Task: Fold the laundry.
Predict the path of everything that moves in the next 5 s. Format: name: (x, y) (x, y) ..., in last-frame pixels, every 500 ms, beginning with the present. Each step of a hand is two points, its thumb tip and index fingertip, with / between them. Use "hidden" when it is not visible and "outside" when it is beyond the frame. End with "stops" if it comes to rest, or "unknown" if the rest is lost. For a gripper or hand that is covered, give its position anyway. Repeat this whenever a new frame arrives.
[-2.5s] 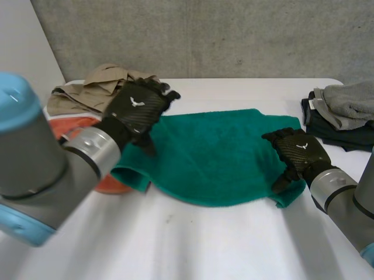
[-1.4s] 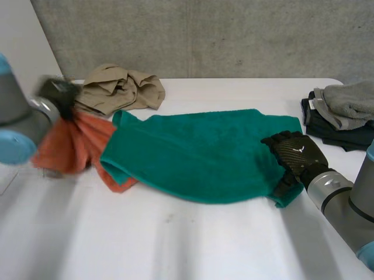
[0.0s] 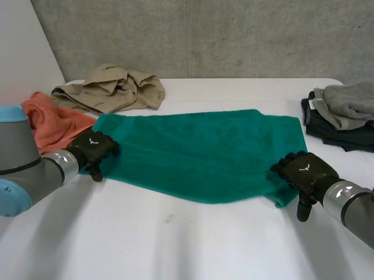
teal towel: (202, 153) (202, 153) (202, 153) (202, 153) (202, 153) (202, 153) (198, 150) (210, 134) (199, 150) (202, 165) (205, 177)
left black-gloved robot hand: (98, 178)/(117, 153) (108, 169)/(123, 147) (109, 166)/(124, 146) (115, 176)/(133, 155) (117, 177)/(134, 155) (119, 177)/(135, 156) (117, 178)/(135, 156) (133, 184)/(151, 156) (188, 197)/(195, 162) (153, 200)/(165, 171) (126, 200)/(143, 176)
right black-gloved robot hand: (302, 219)/(272, 169) (297, 221)/(267, 171) (298, 219)/(269, 168) (297, 221)/(268, 170) (294, 218)/(271, 175) (291, 215)/(275, 180) (299, 171)/(291, 159) (262, 68)/(257, 57) (225, 47)/(221, 35) (264, 115)/(259, 104) (295, 172)/(288, 162)

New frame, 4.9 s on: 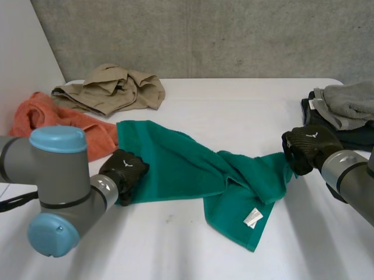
teal towel: (205, 177) (205, 177) (215, 172) (211, 97) (191, 77) (156, 106) (153, 127) (172, 117) (203, 104) (196, 64) (204, 115)
left black-gloved robot hand: (125, 203)/(142, 178) (132, 188)/(145, 167) (92, 133)/(99, 118) outside outside (103, 58)/(108, 37) (96, 14)/(102, 5) (53, 51)/(49, 30) (87, 47)/(91, 40) (79, 41)/(79, 28) (82, 99)/(82, 86)
right black-gloved robot hand: (296, 169)/(289, 160) (292, 182)/(285, 171) (335, 160)/(327, 149) outside outside (274, 139)/(263, 91) (245, 125)/(242, 114) (343, 55)/(343, 44) (328, 45)/(323, 36) (330, 66)/(323, 55) (308, 150)/(301, 130)

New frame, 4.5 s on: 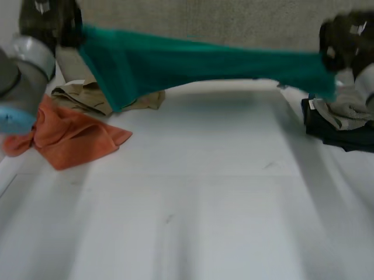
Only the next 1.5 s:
teal towel: (196, 64) (204, 115) (206, 152) (206, 175)
left black-gloved robot hand: (79, 41)/(79, 28) (82, 99)/(82, 86) (75, 159)/(81, 146) (65, 209)/(77, 194)
right black-gloved robot hand: (330, 66)/(323, 55) (308, 150)/(301, 130) (327, 197)/(316, 176) (363, 215)/(347, 199)

